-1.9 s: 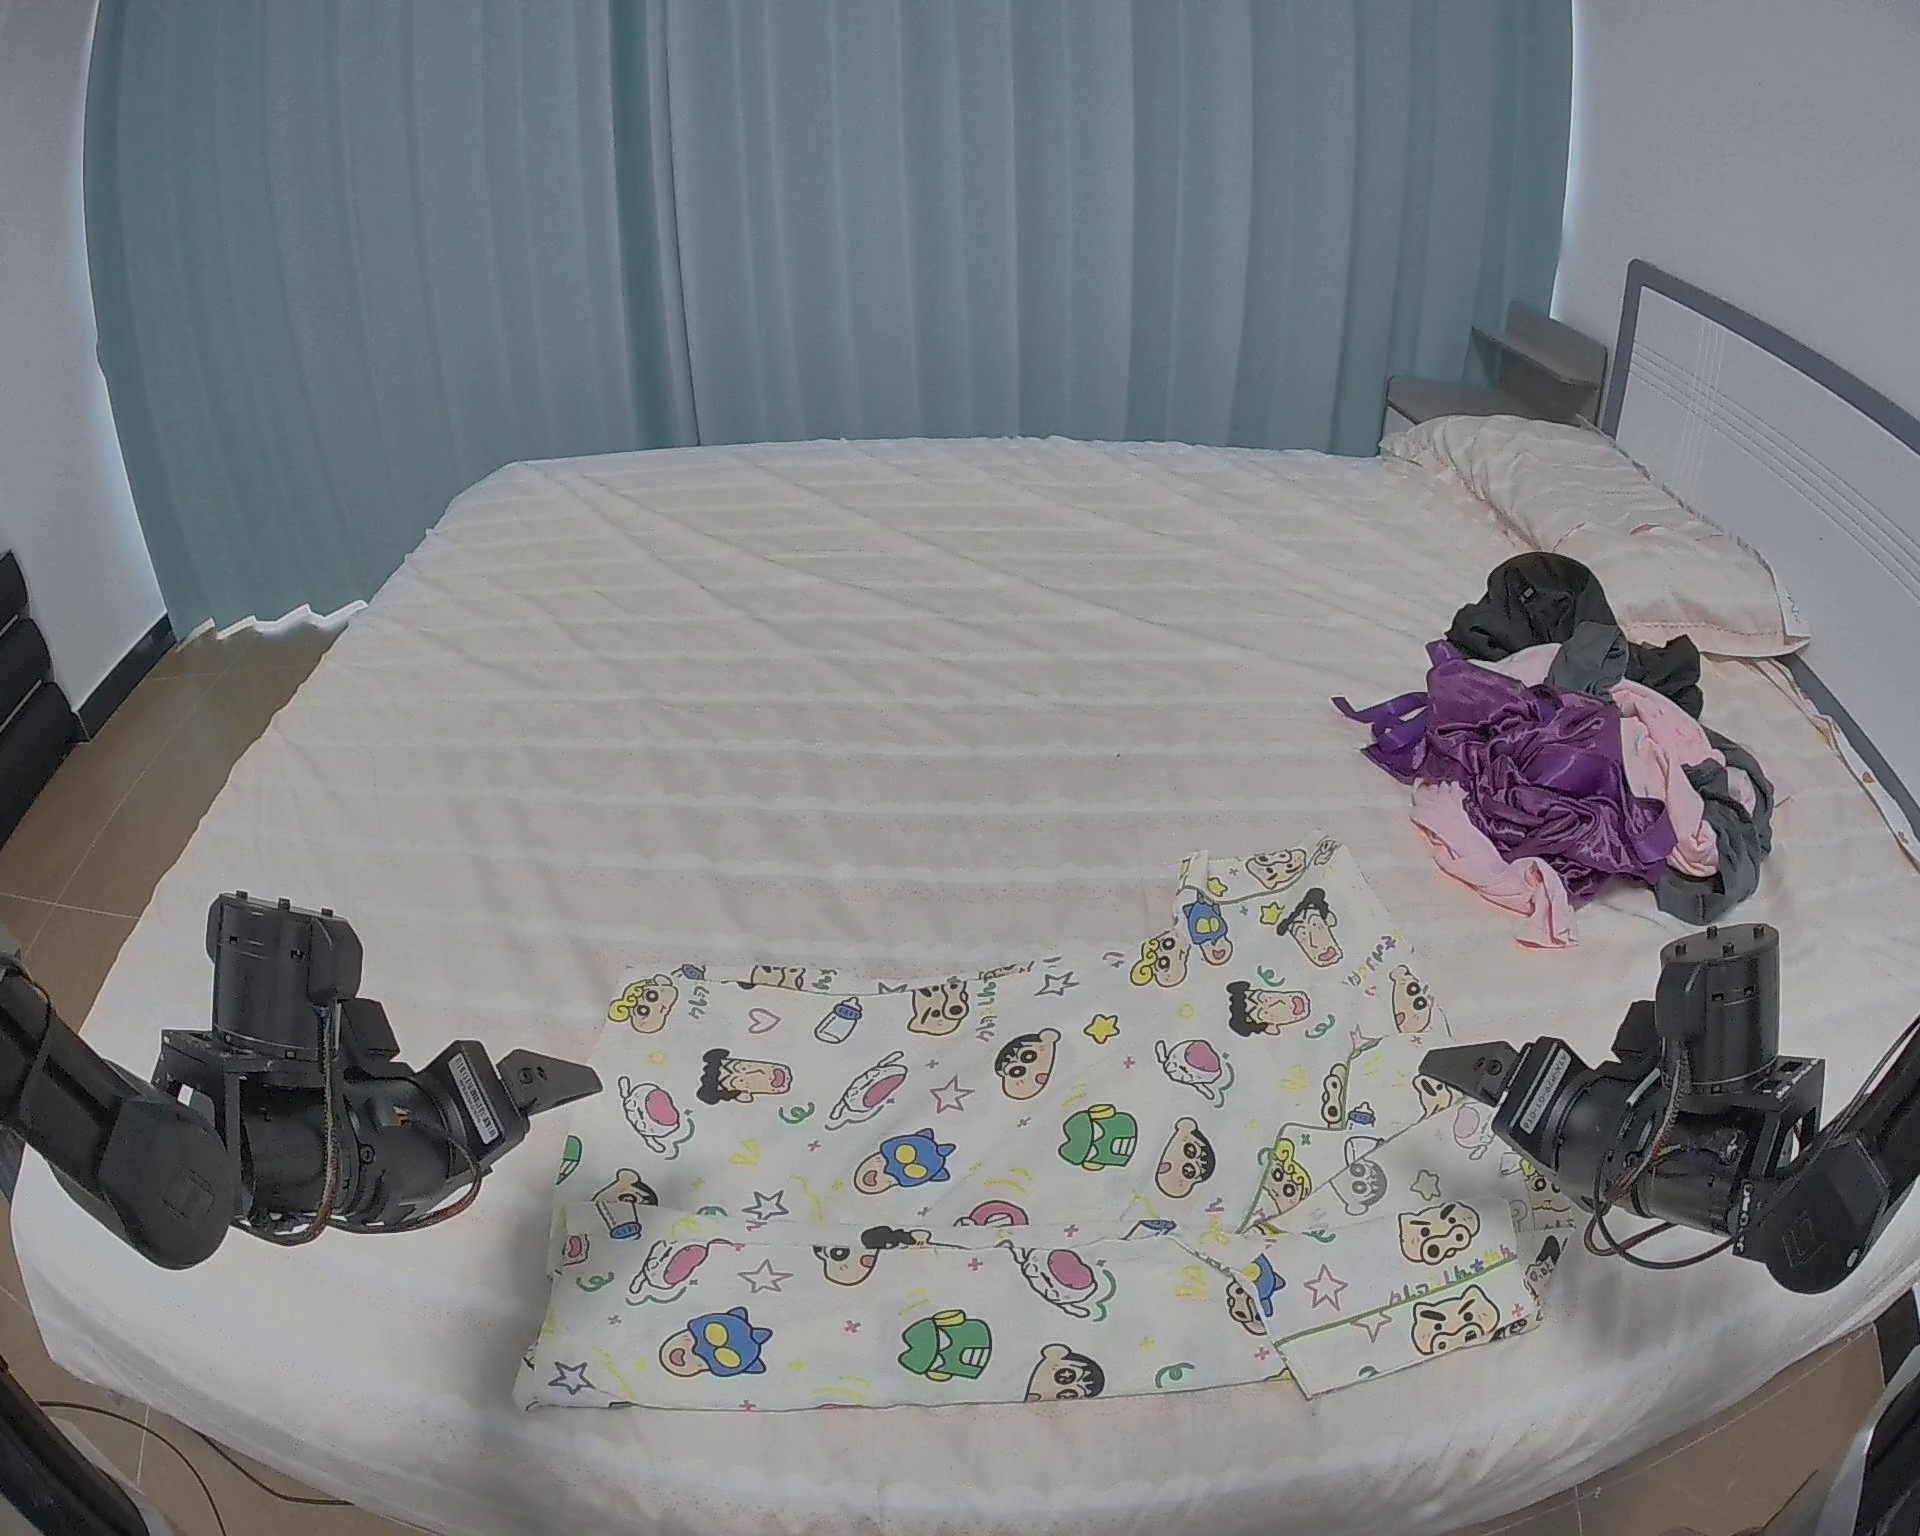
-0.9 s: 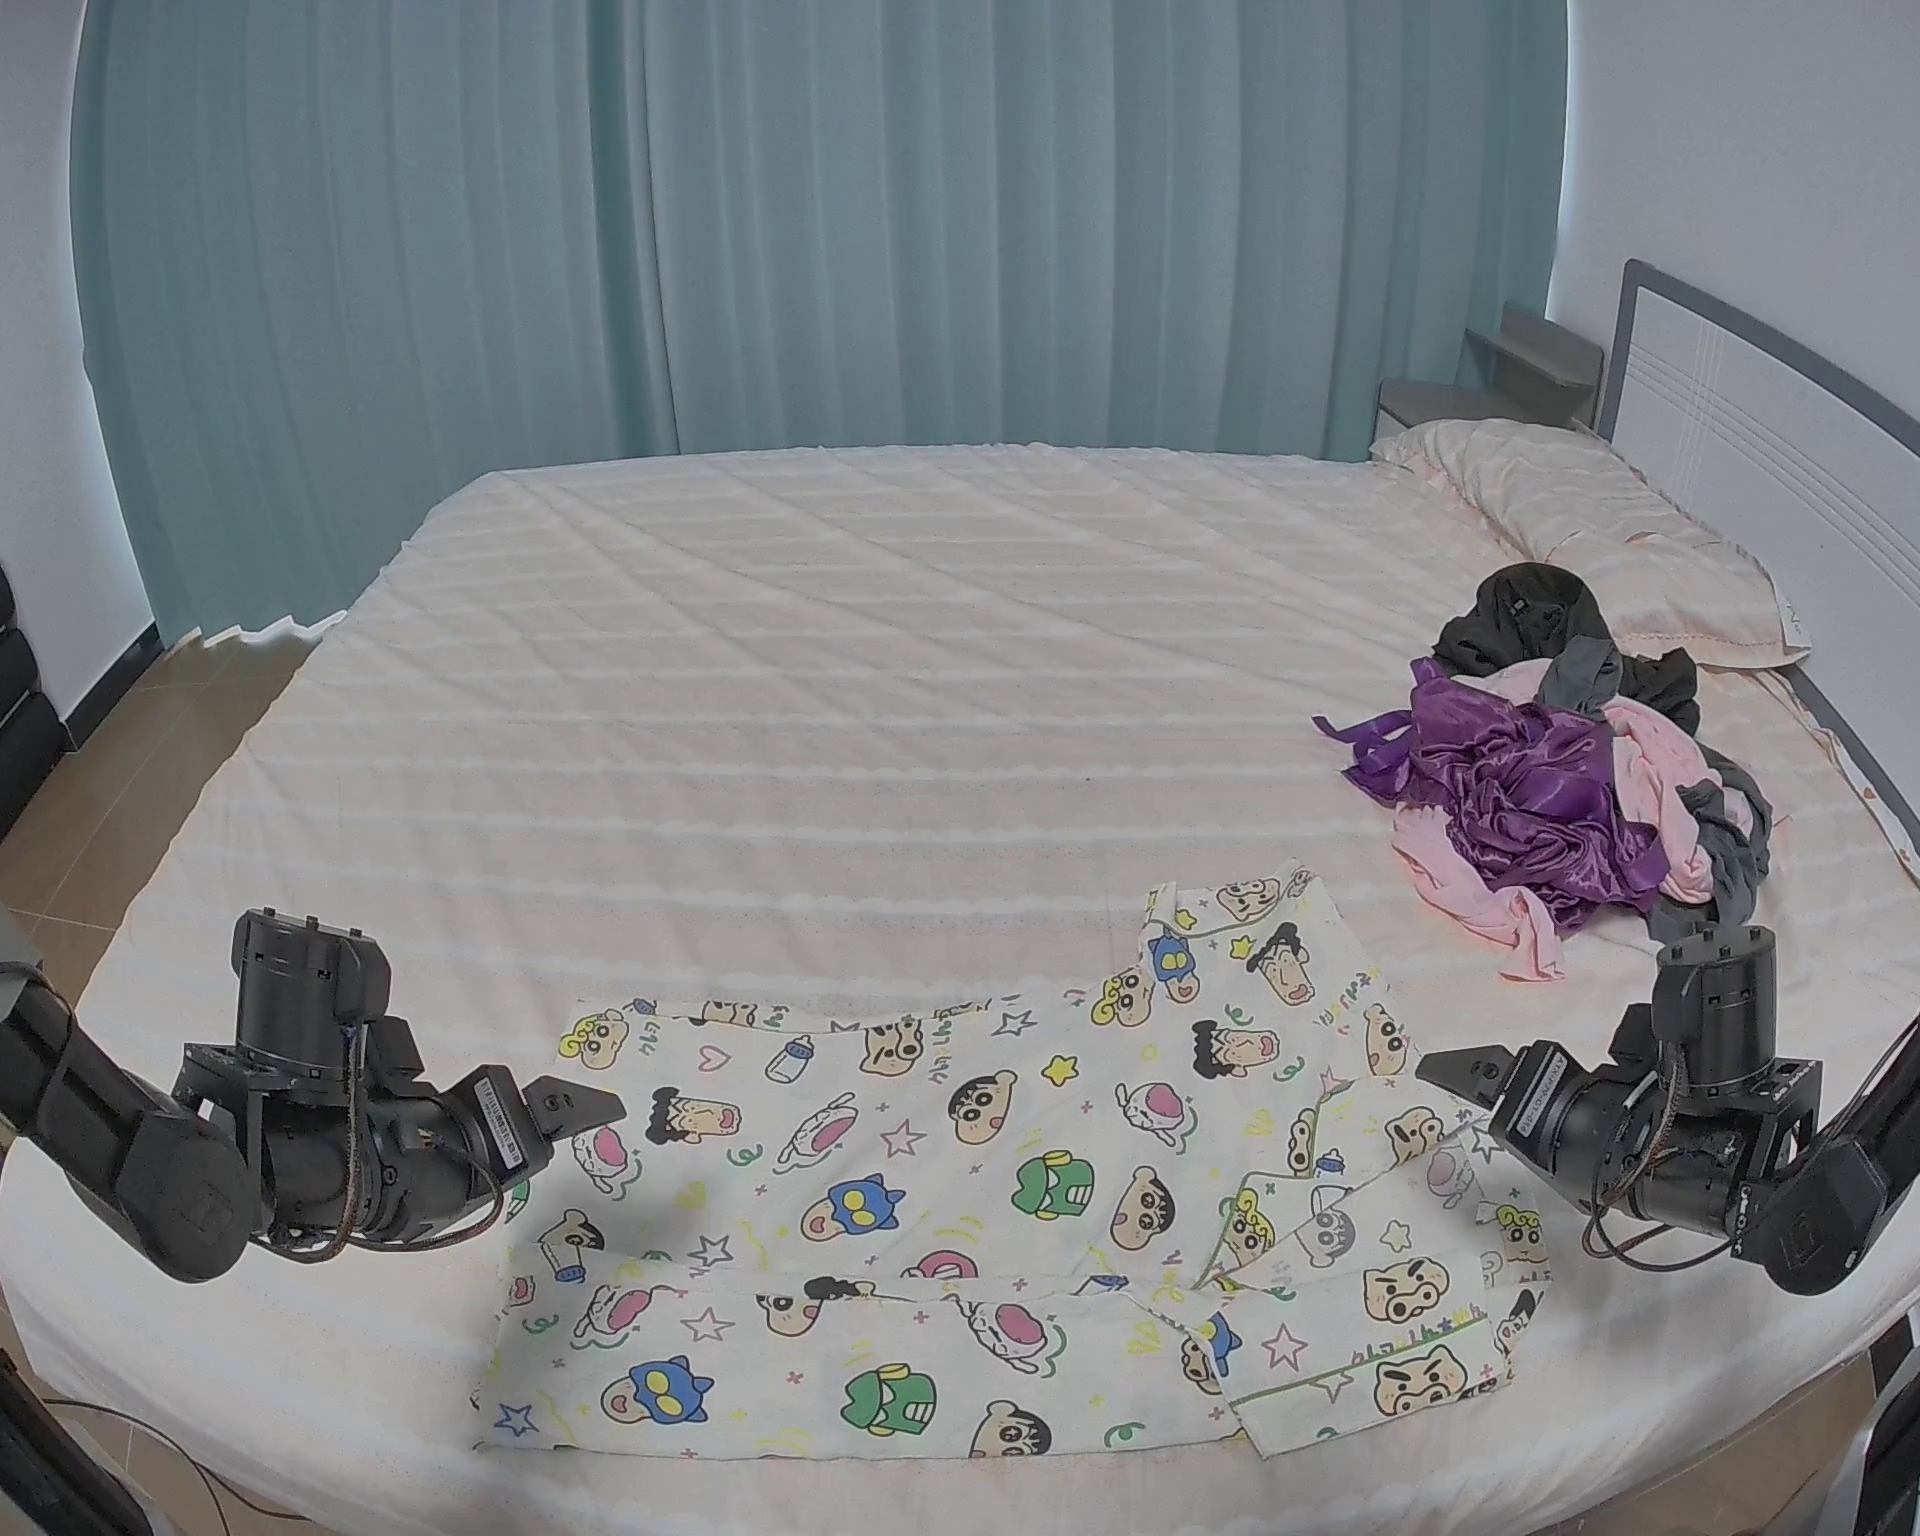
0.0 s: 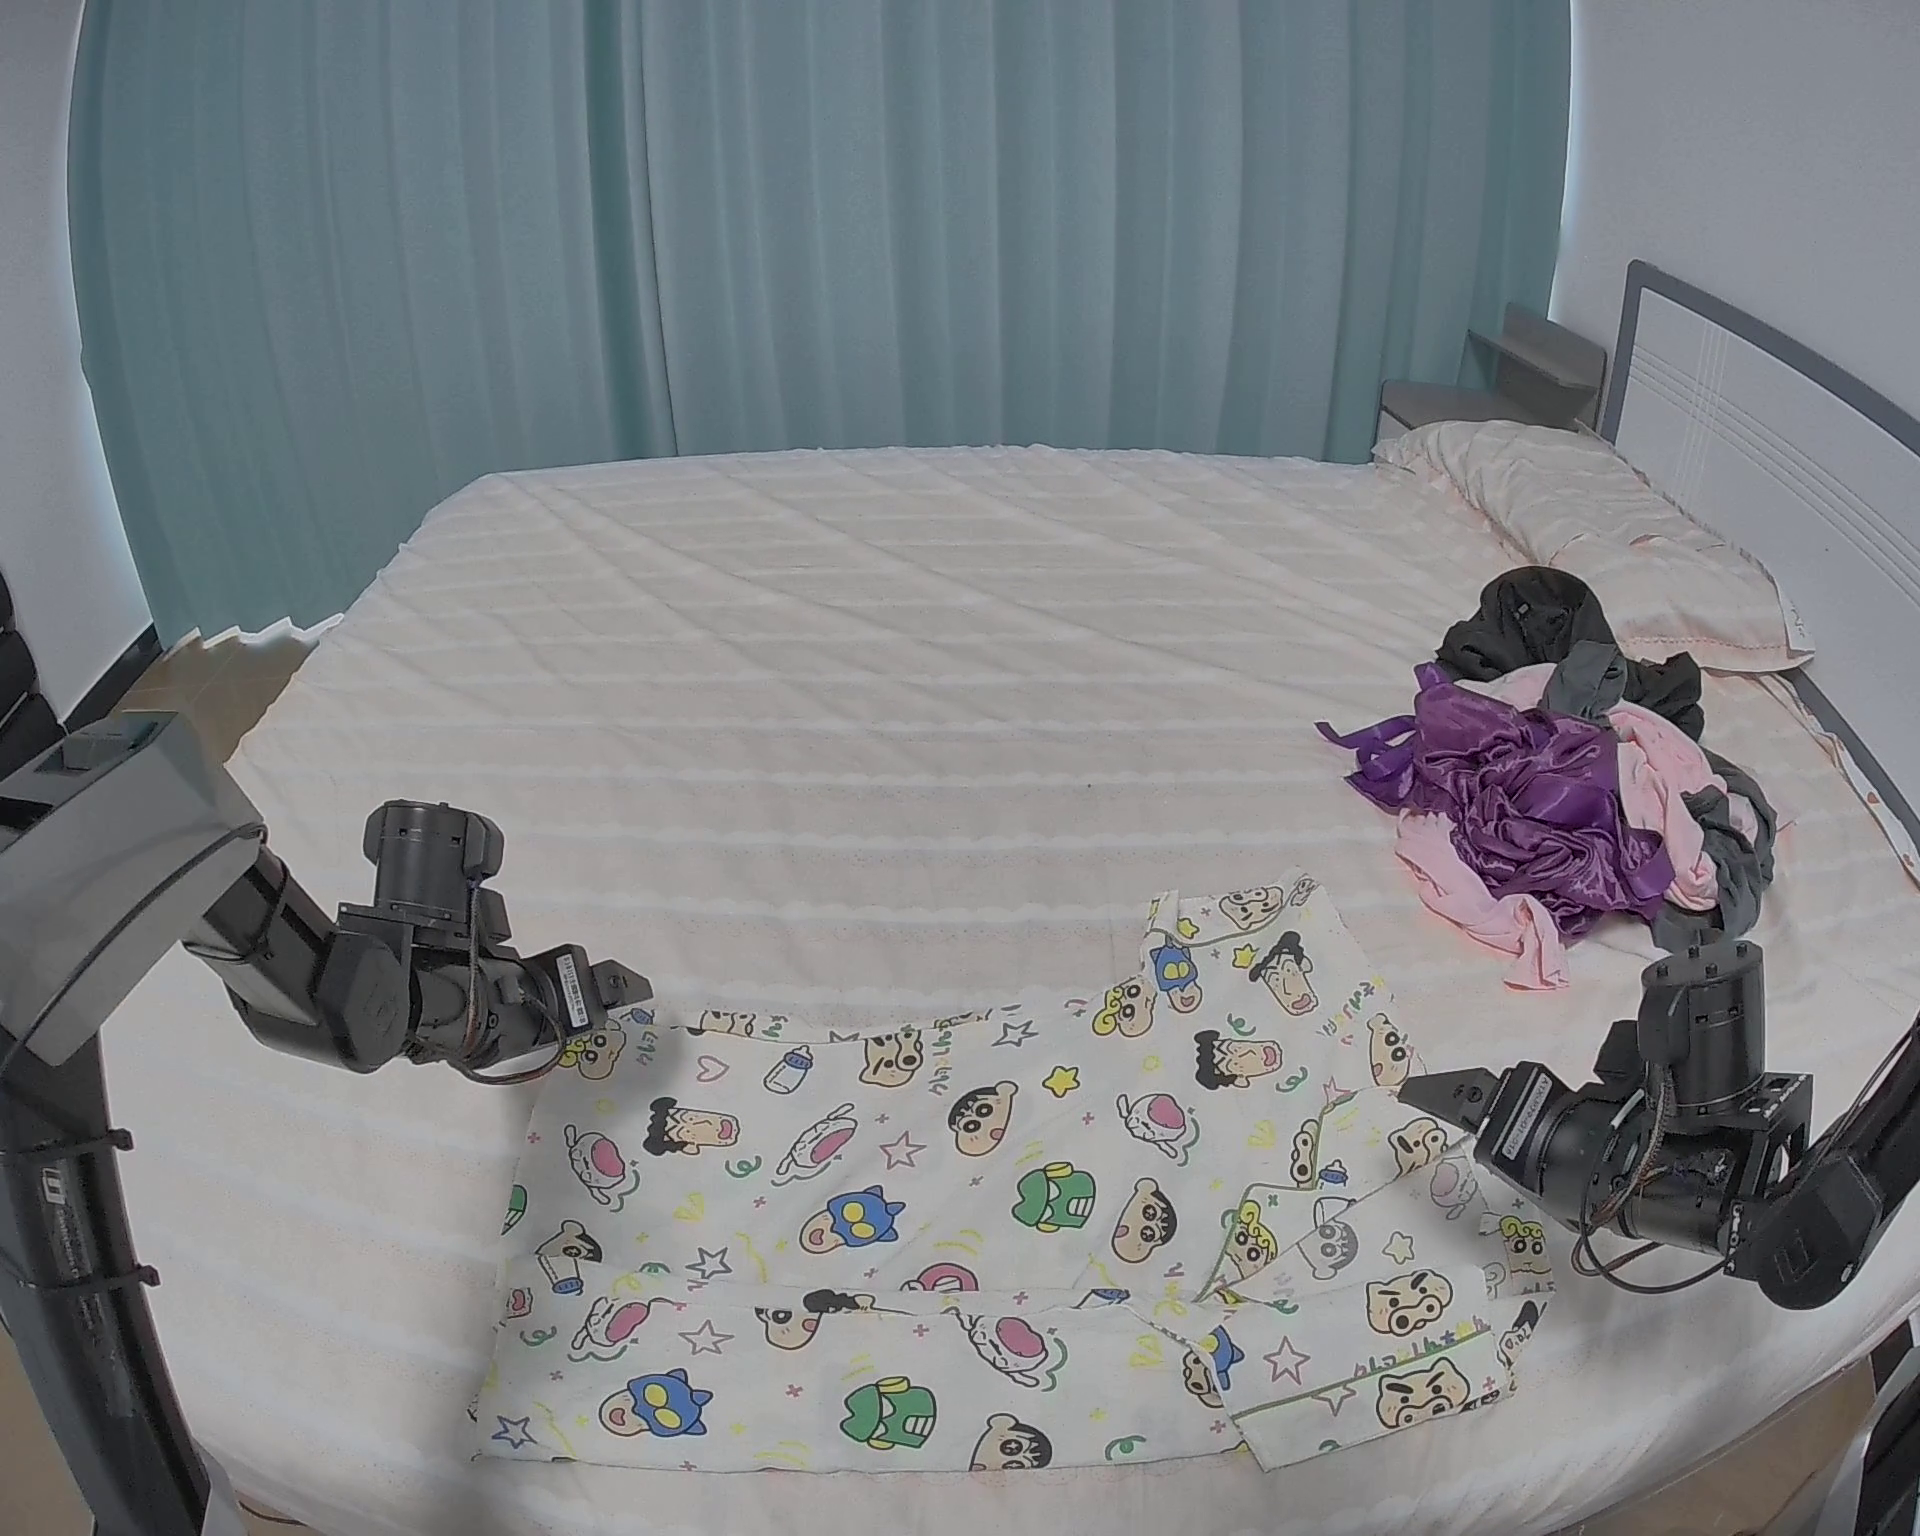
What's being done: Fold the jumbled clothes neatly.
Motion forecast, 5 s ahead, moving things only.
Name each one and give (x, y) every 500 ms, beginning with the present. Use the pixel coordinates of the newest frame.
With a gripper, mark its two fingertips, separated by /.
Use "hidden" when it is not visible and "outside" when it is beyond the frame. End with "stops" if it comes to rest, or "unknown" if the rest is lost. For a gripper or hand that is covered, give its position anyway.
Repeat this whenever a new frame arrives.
white cartoon-print pajama shirt: (1023, 1218) (1023, 1217) (1023, 1215) (1021, 1213) (1018, 1210) (1015, 1206) (1014, 1202) (1014, 1200) (1012, 1211) (1007, 1242) (1008, 1278)
robot's left gripper: (531, 1031)/(644, 995) (584, 1048)/(655, 1028) (604, 1023)/(609, 1021) (587, 978)/(592, 977) (588, 973)/(593, 972) (585, 963)/(589, 961) (572, 951)/(576, 949) (569, 944)/(574, 942) (561, 960)/(566, 958) (534, 1012)/(538, 1010) (521, 1134)/(526, 1133)
robot's right gripper: (1409, 1089)/(1502, 1161) (1403, 1096)/(1498, 1167) (1373, 975)/(1469, 1045) (1304, 894)/(1405, 942) (1247, 949)/(1316, 961) (1291, 940)/(1295, 942) (1309, 922)/(1313, 923) (1309, 929)/(1313, 930) (1340, 941)/(1343, 943) (1376, 1028)/(1378, 1030) (1401, 1171)/(1403, 1173)

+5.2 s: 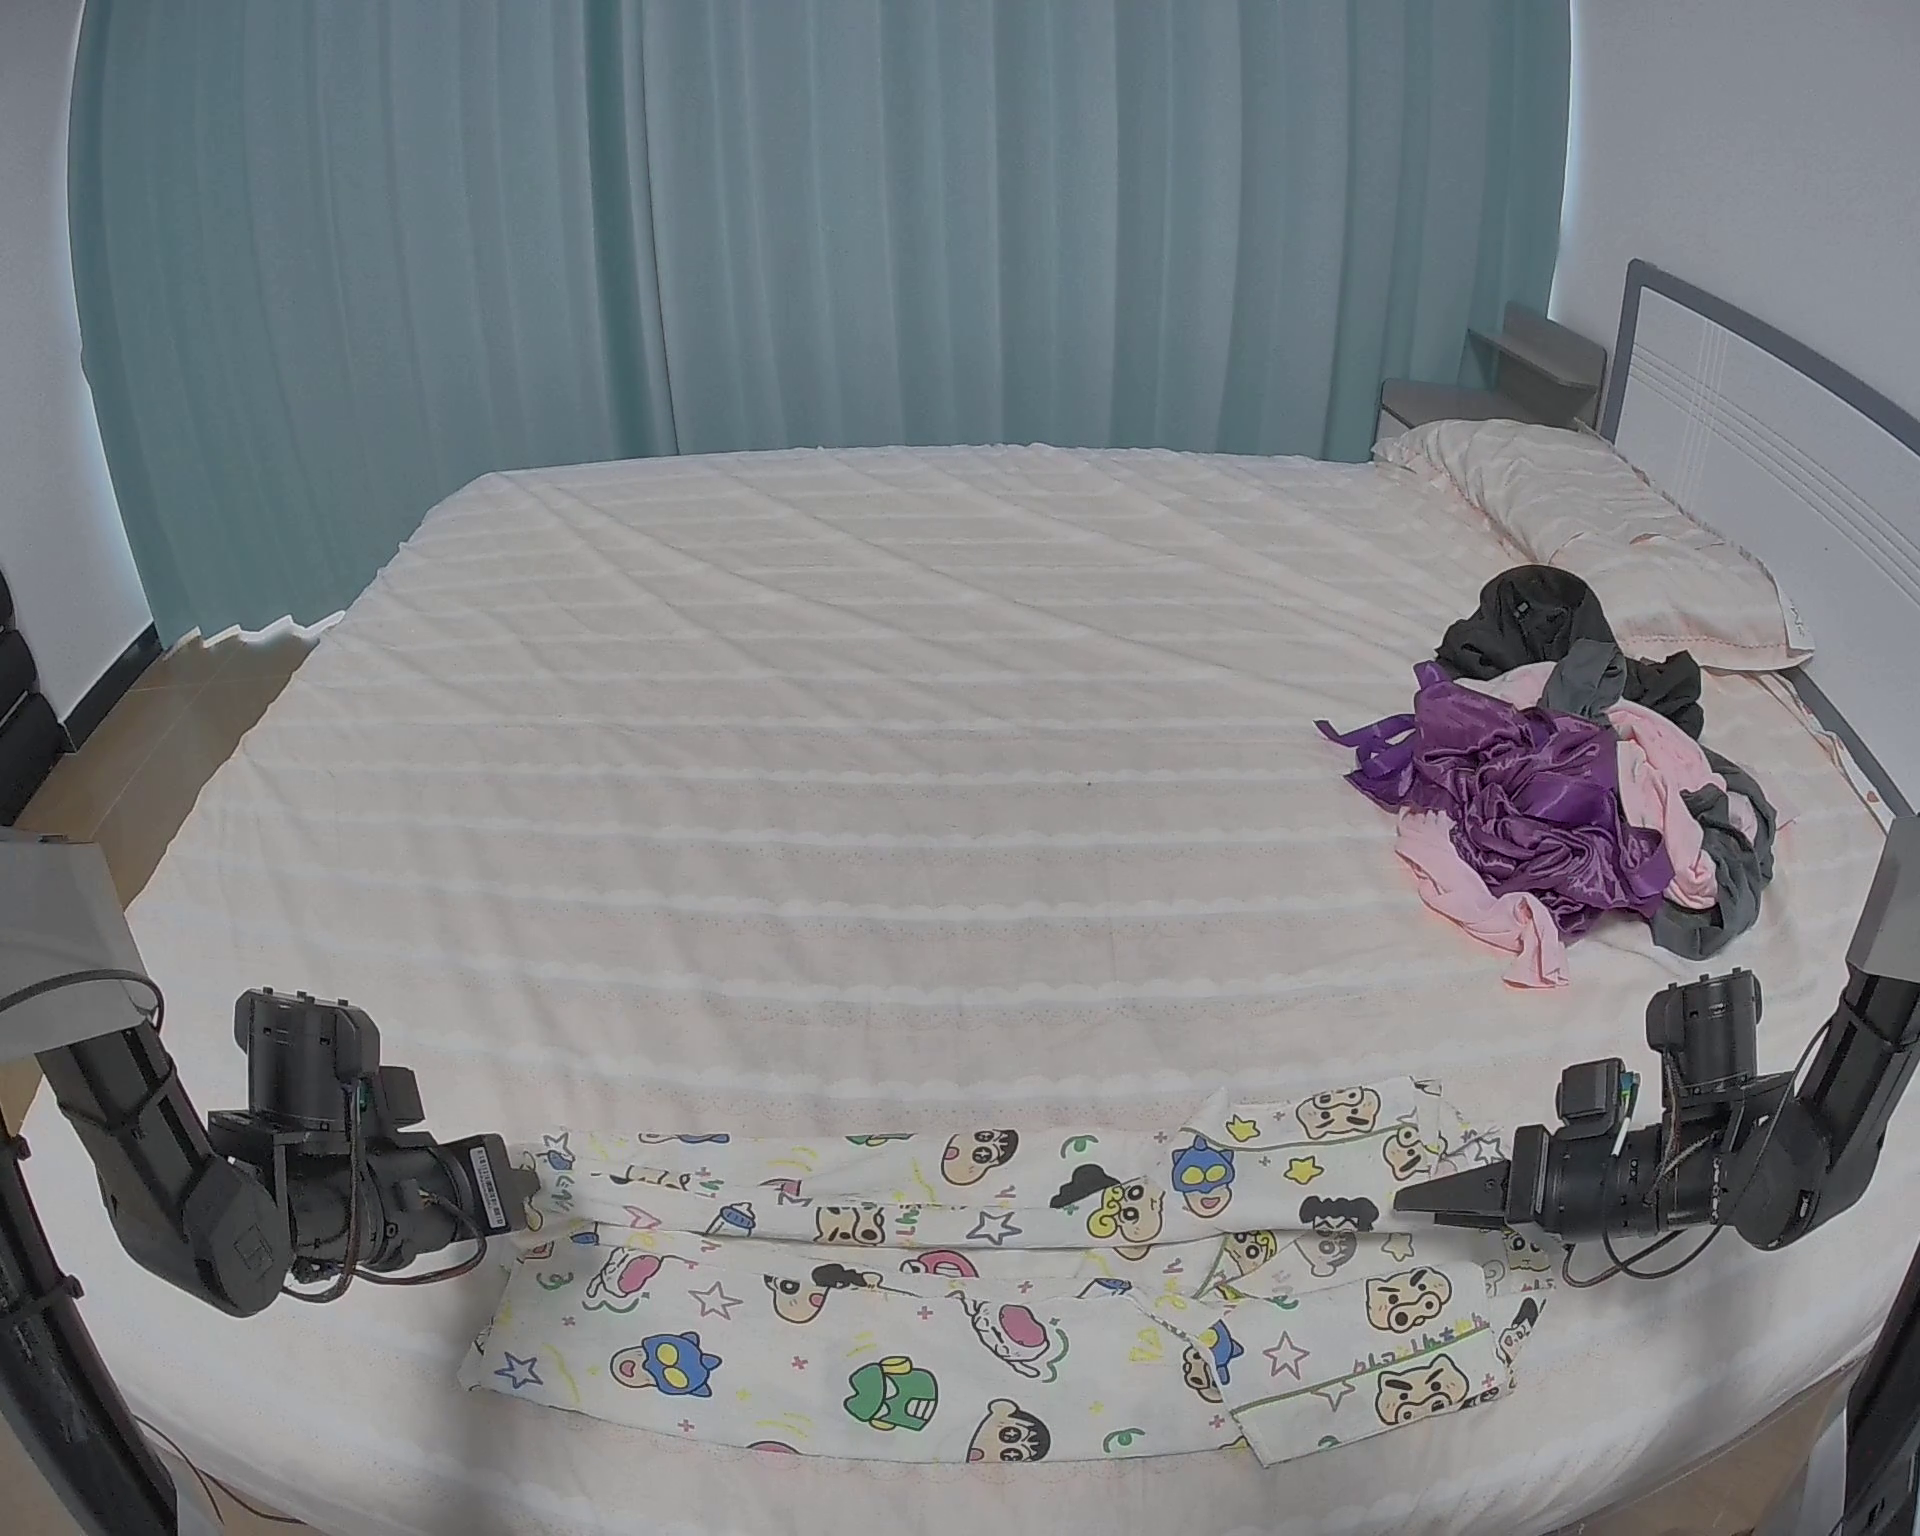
robot's left gripper: (522, 1180)/(531, 1178) (477, 1220)/(590, 1196) (478, 1220)/(591, 1196) (476, 1211)/(588, 1185) (480, 1135)/(586, 1100) (483, 1141)/(595, 1133) (466, 1129)/(584, 1138) (510, 1177)/(629, 1190) (484, 1203)/(598, 1205) (480, 1177)/(574, 1145) (510, 1178)/(578, 1152)
robot's right gripper: (1400, 1198)/(1418, 1208) (1381, 1182)/(1446, 1232) (1342, 1156)/(1412, 1202) (1378, 1196)/(1381, 1198) stops

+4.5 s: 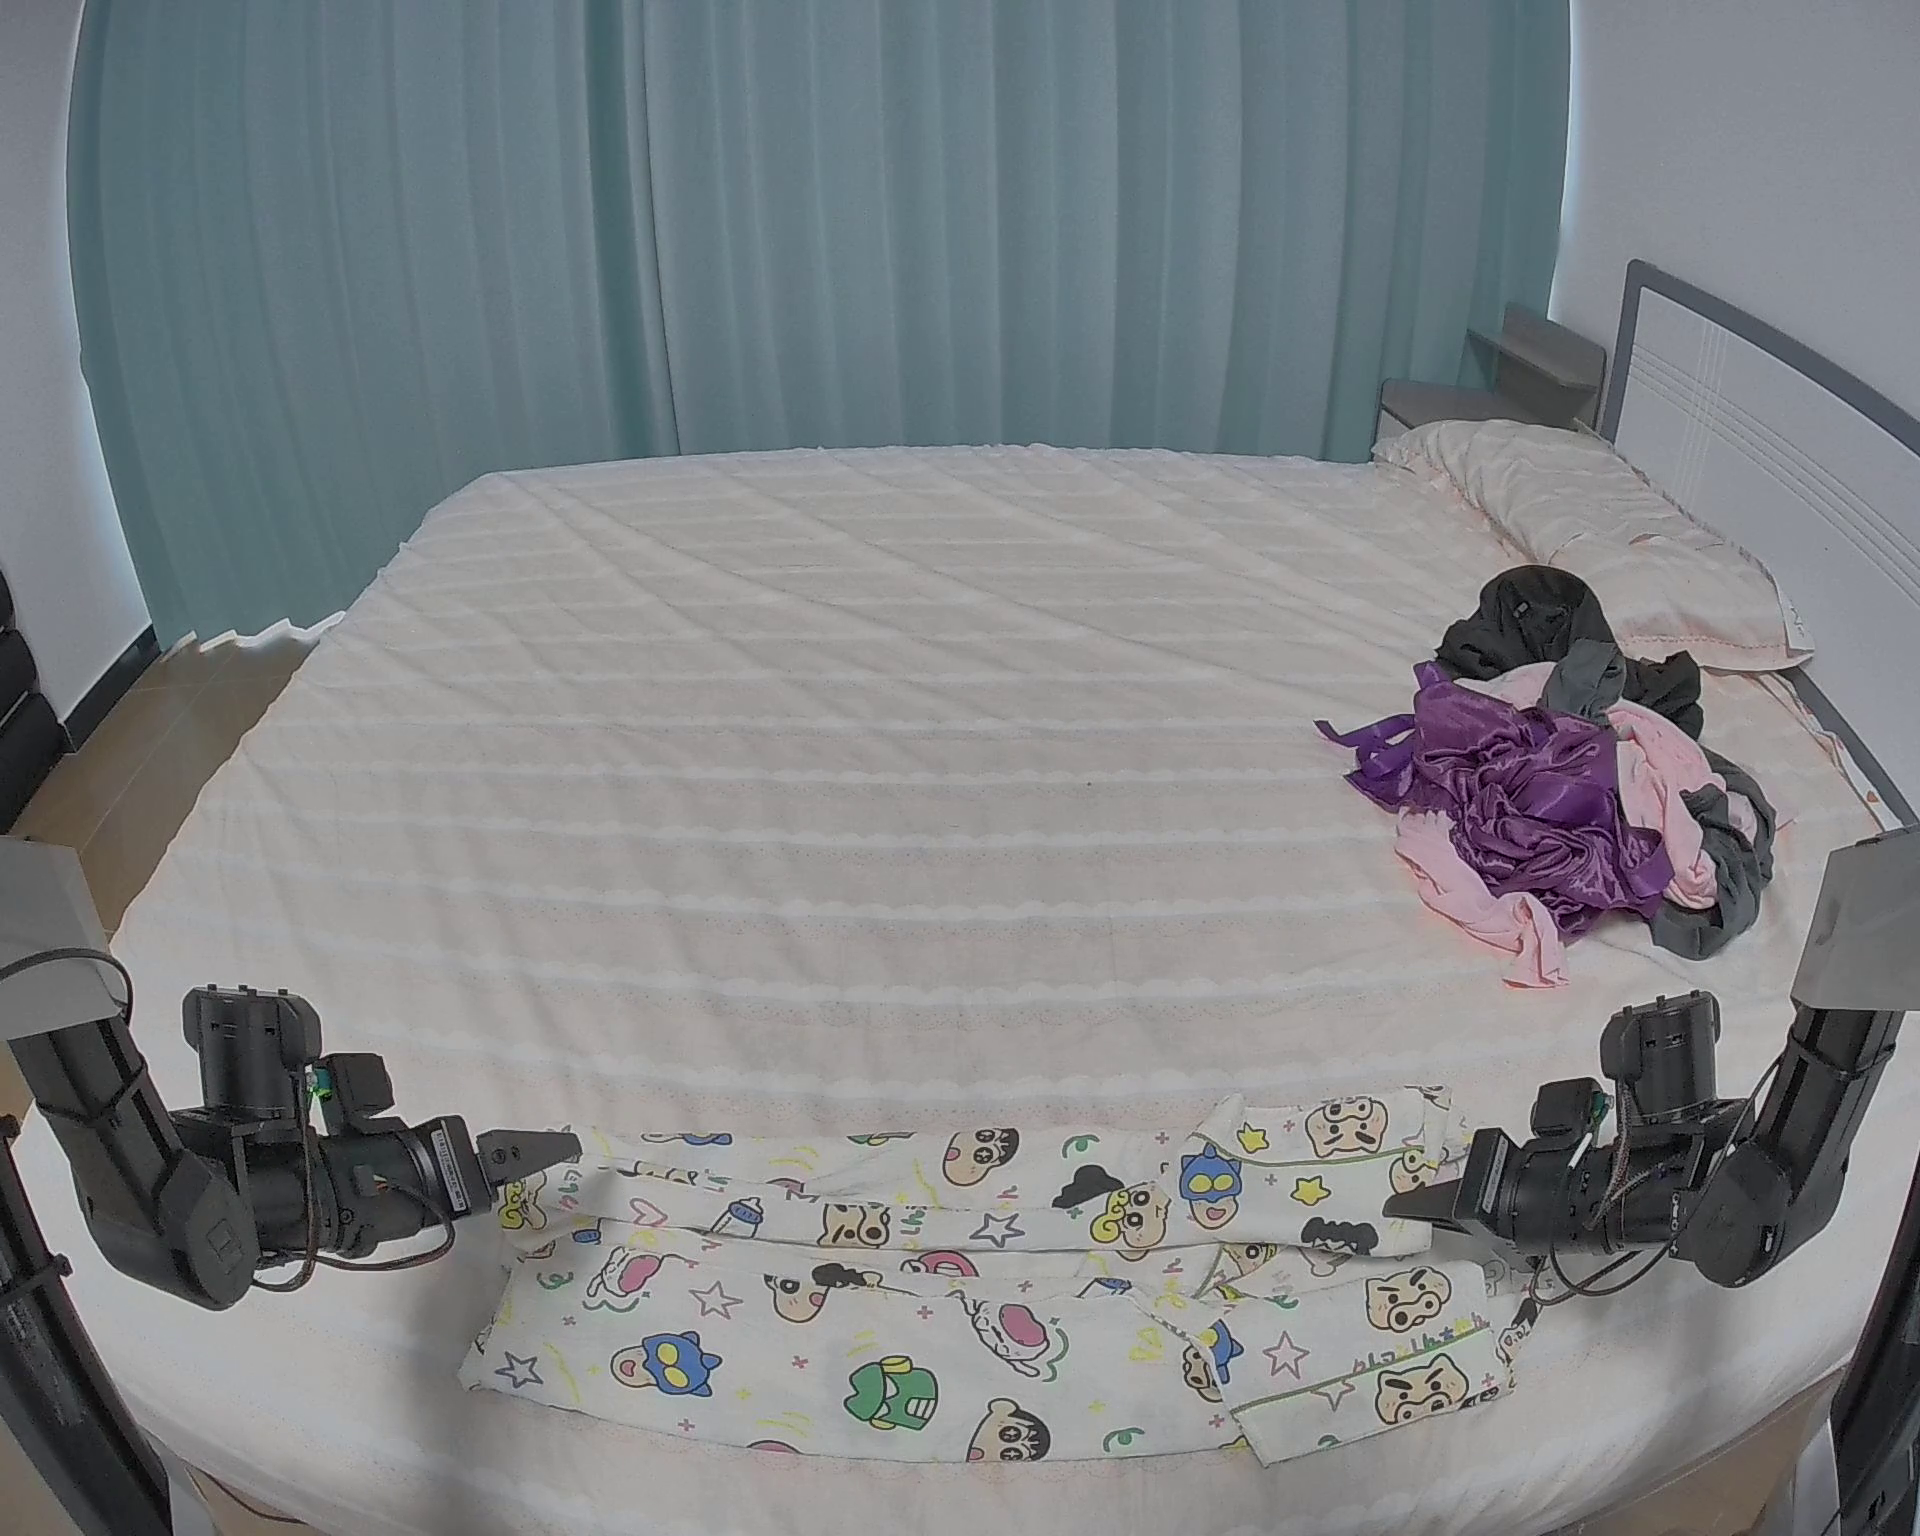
white cartoon-print pajama shirt: (1011, 1287) (1011, 1285) (1009, 1280) (1000, 1262) (1003, 1260) (1008, 1272) (1008, 1272) (1007, 1272) (1004, 1270) (999, 1263) (993, 1236)
robot's left gripper: (480, 1177)/(574, 1145) (510, 1178)/(578, 1152) (526, 1127)/(530, 1125) (542, 1003)/(546, 1001) (539, 1053)/(546, 1050) (510, 1130)/(605, 1081) (525, 1103)/(602, 1076) (535, 1096)/(606, 1071) (555, 1091)/(558, 1090) (538, 1052)/(541, 1051) (565, 981)/(568, 978)
robot's right gripper: (1389, 1204)/(1392, 1207) (1387, 1201)/(1391, 1203) (1392, 1195)/(1395, 1197) (1400, 1115)/(1403, 1118) (1399, 1095)/(1402, 1098) (1397, 1118)/(1400, 1120) (1393, 1127)/(1396, 1130) (1389, 1131)/(1391, 1134) (1387, 1134)/(1390, 1136) (1393, 1115)/(1395, 1118) (1414, 1047)/(1416, 1050)

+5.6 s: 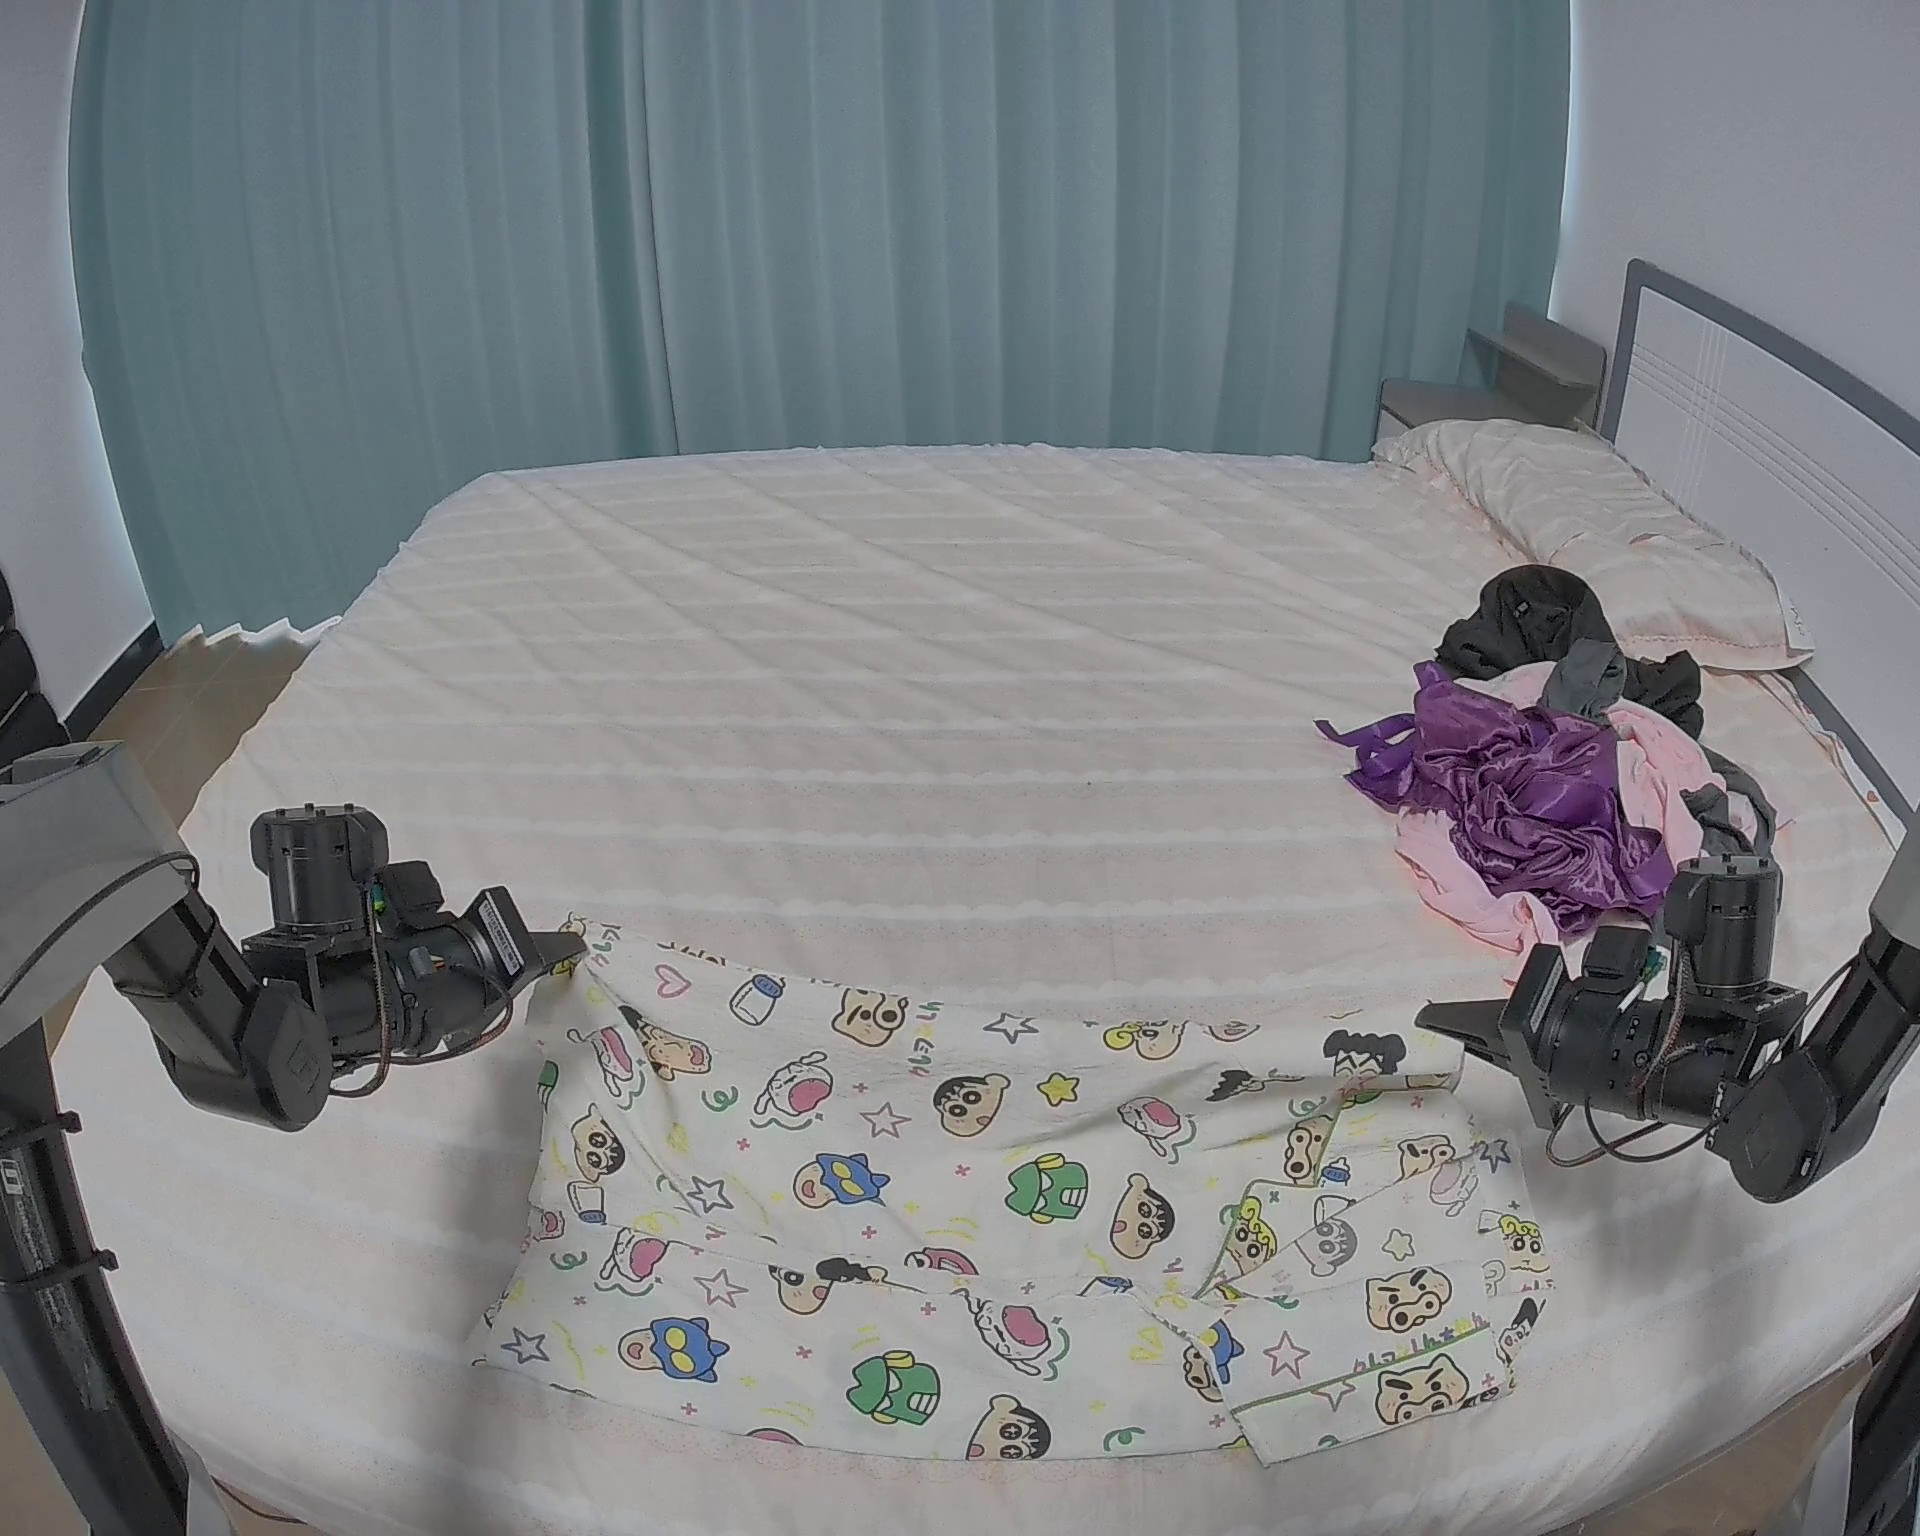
white cartoon-print pajama shirt: (996, 1218) (1002, 1257) (1009, 1281) stops
robot's left gripper: (575, 946)/(578, 943) (565, 1032)/(569, 1029) (555, 1164)/(559, 1163) (502, 1227)/(596, 1197) (460, 1221)/(536, 1158) (460, 1220)/(534, 1152) (461, 1226)/(534, 1158) (463, 1232)/(536, 1164) (467, 1235)/(540, 1168) (471, 1242)/(546, 1176) (479, 1246)/(554, 1181)
robot's right gripper: (1422, 1015)/(1424, 1019) (1431, 1119)/(1433, 1122) (1436, 1219)/(1439, 1221) (1409, 1174)/(1478, 1215) (1406, 1113)/(1480, 1151) (1373, 1064)/(1446, 1102) (1408, 1094)/(1412, 1095) (1395, 1049)/(1399, 1050) (1375, 1037)/(1452, 1068) (1383, 1101)/(1461, 1149) (1354, 1158)/(1435, 1200)

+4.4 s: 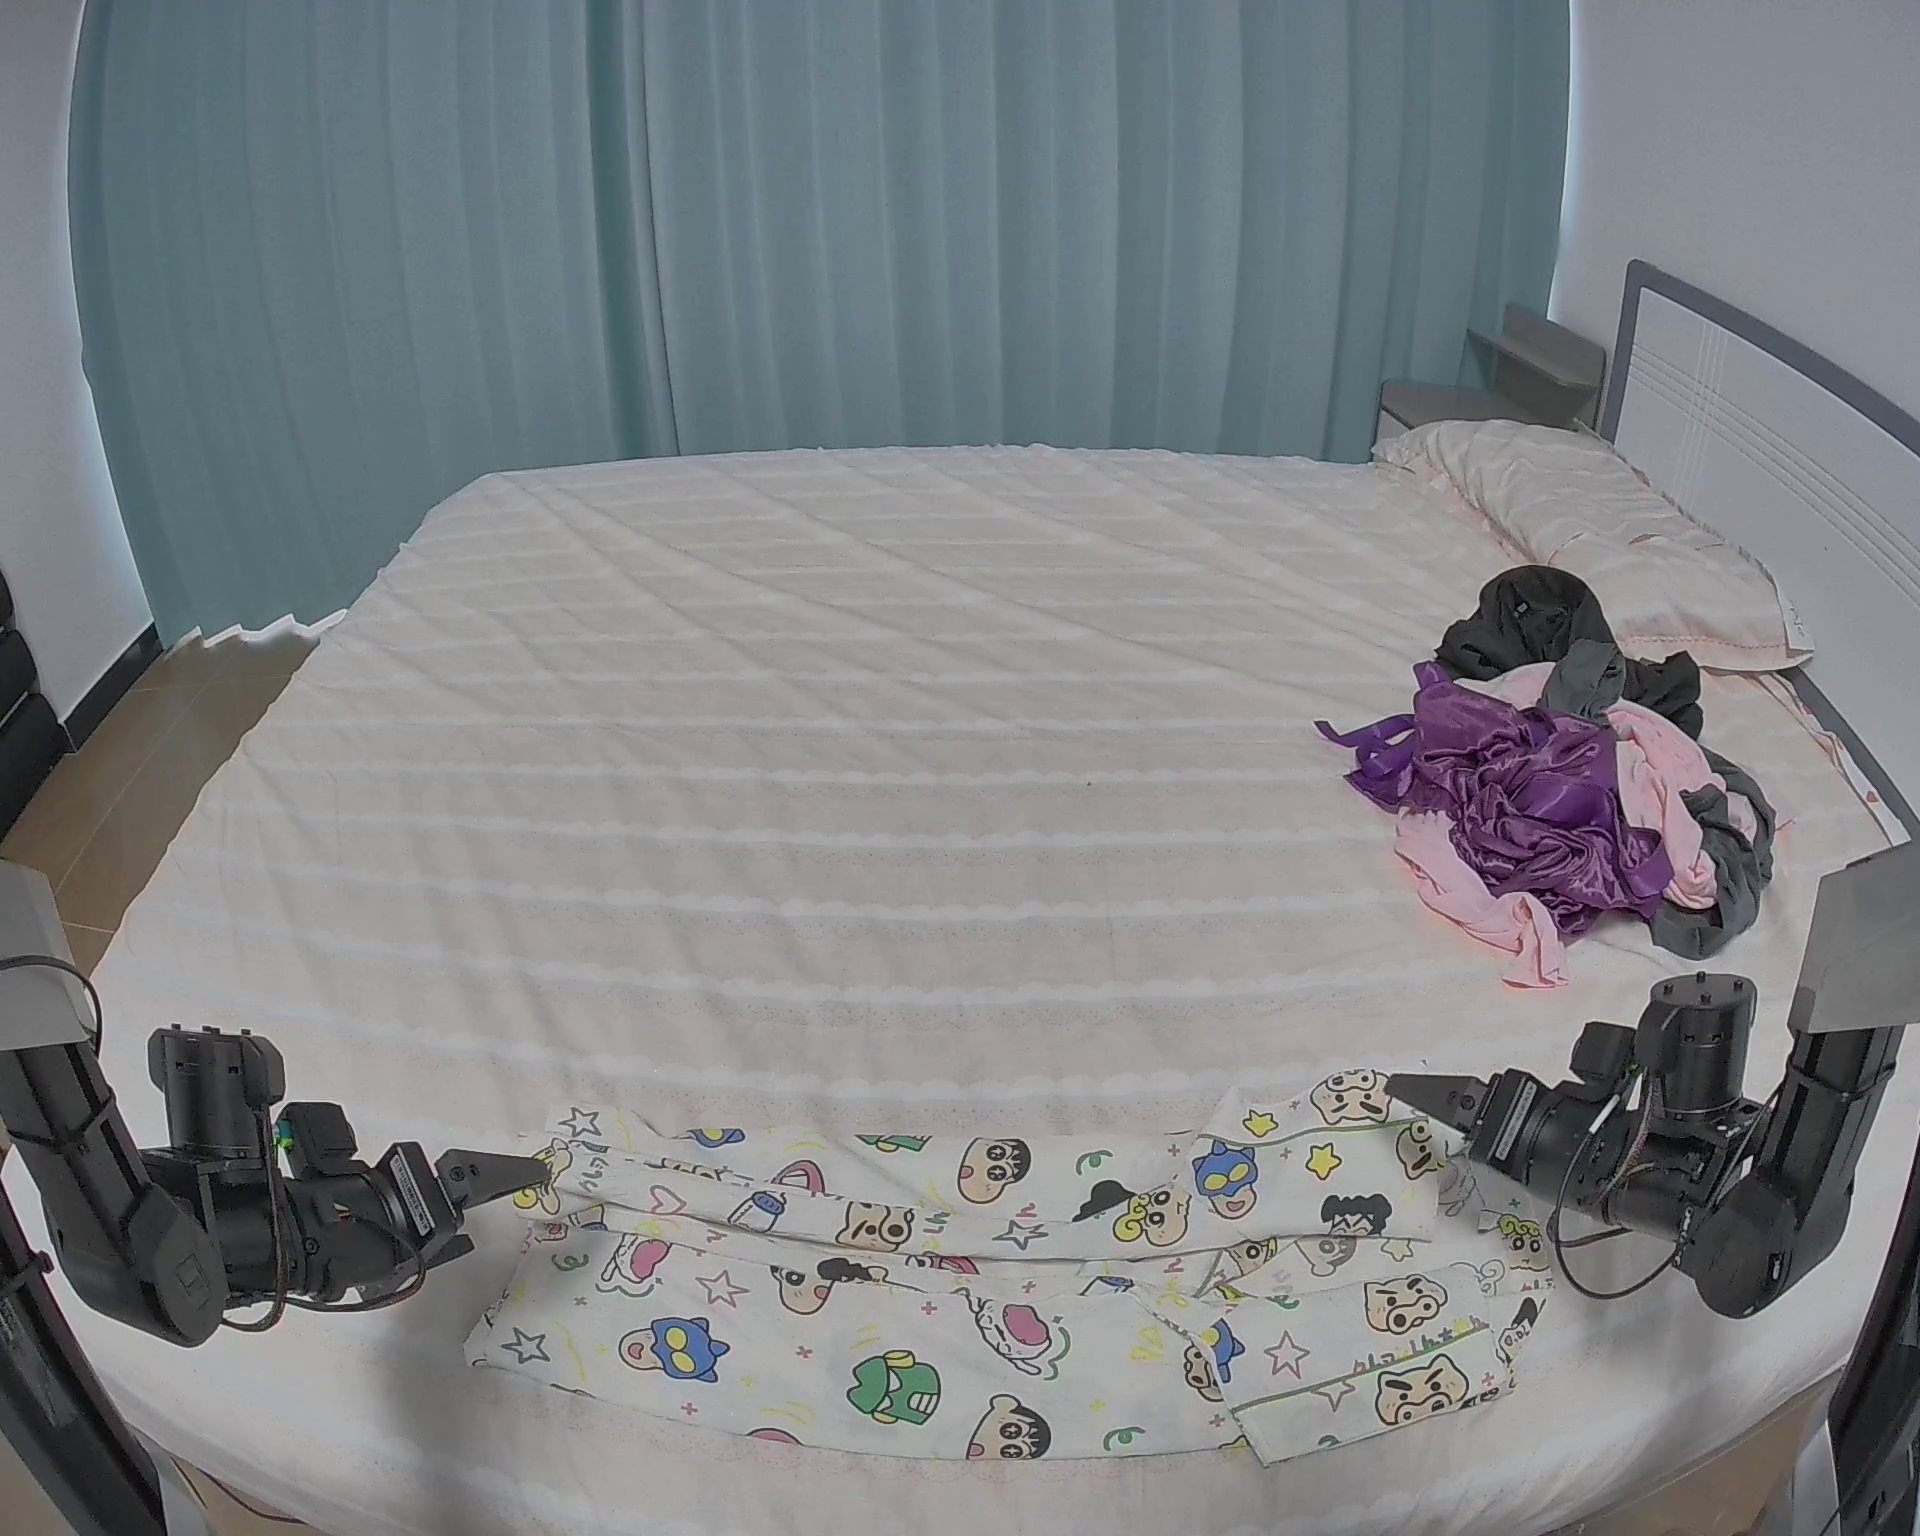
robot's left gripper: (469, 1240)/(542, 1173) (479, 1246)/(554, 1181) (479, 1247)/(554, 1182) (476, 1244)/(552, 1179) (451, 1190)/(530, 1122) (500, 1138)/(588, 1067) (534, 1154)/(606, 1101) (556, 1131)/(560, 1128) (550, 1089)/(554, 1087) (554, 1043)/(559, 1041) (581, 959)/(585, 956)
robot's right gripper: (1395, 1081)/(1473, 1128) (1356, 1153)/(1436, 1196) (1374, 1171)/(1406, 1186) (1425, 1209)/(1429, 1211) (1445, 1213)/(1449, 1215) (1399, 1210)/(1482, 1247) (1399, 1209)/(1481, 1246) (1419, 1161)/(1503, 1198) (1322, 1118)/(1422, 1149) (1263, 1176)/(1378, 1190) (1257, 1190)/(1370, 1206)

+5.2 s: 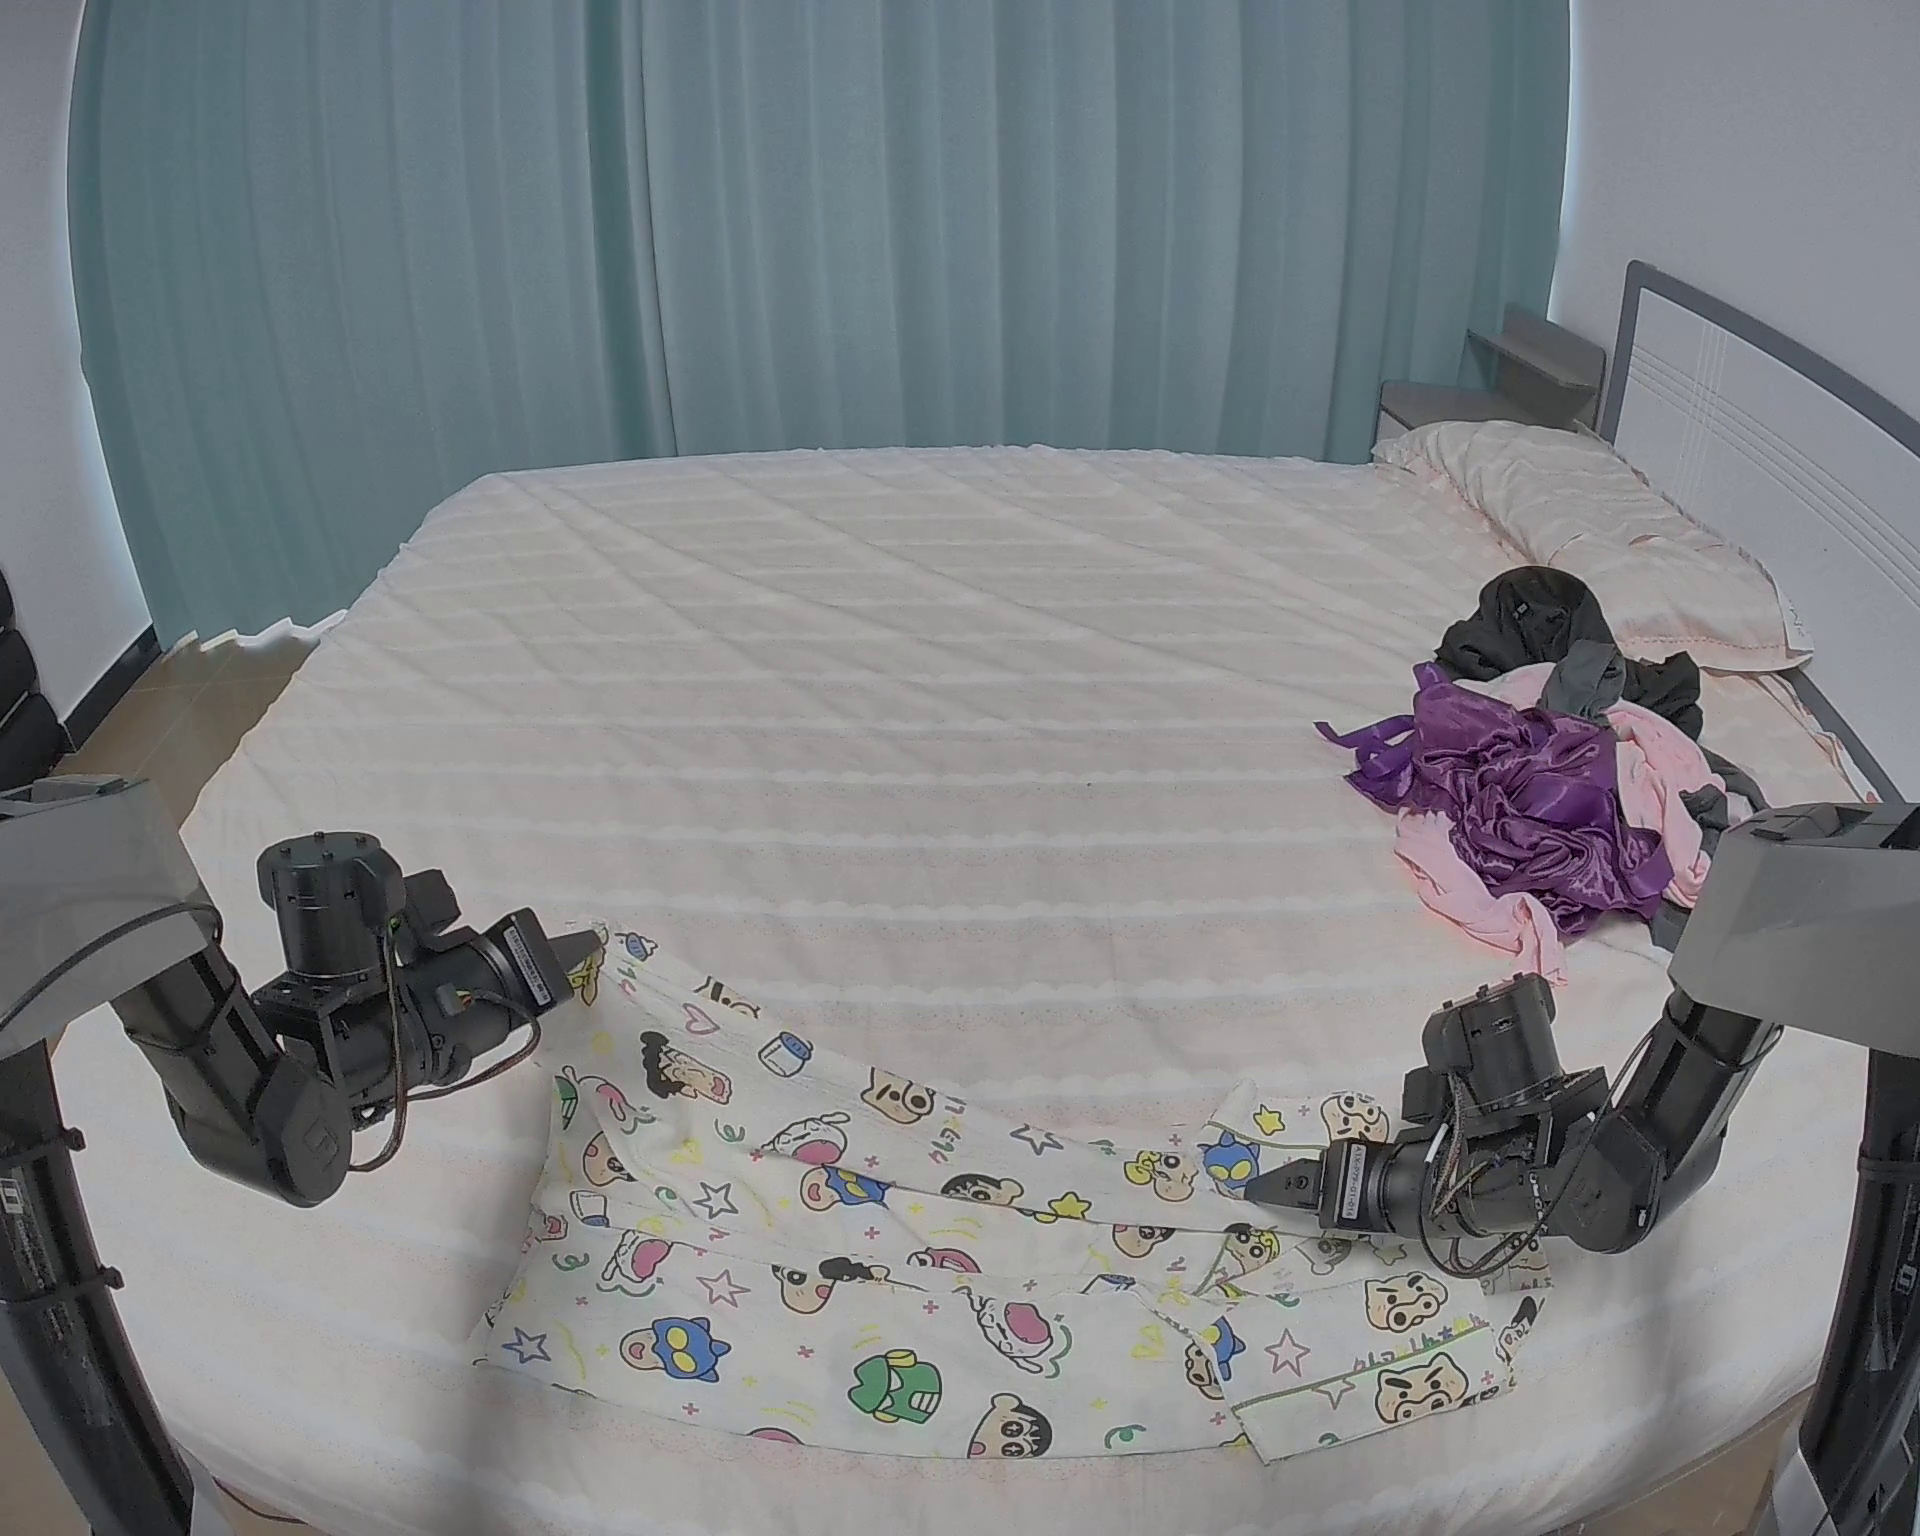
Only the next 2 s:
white cartoon-print pajama shirt: (984, 1251) (984, 1251) (999, 1269) (1005, 1276) (1011, 1284)
robot's left gripper: (587, 941)/(590, 939) (585, 940)/(589, 937) (548, 1032)/(553, 1031) (530, 1201)/(535, 1202) (477, 1242)/(579, 1248)

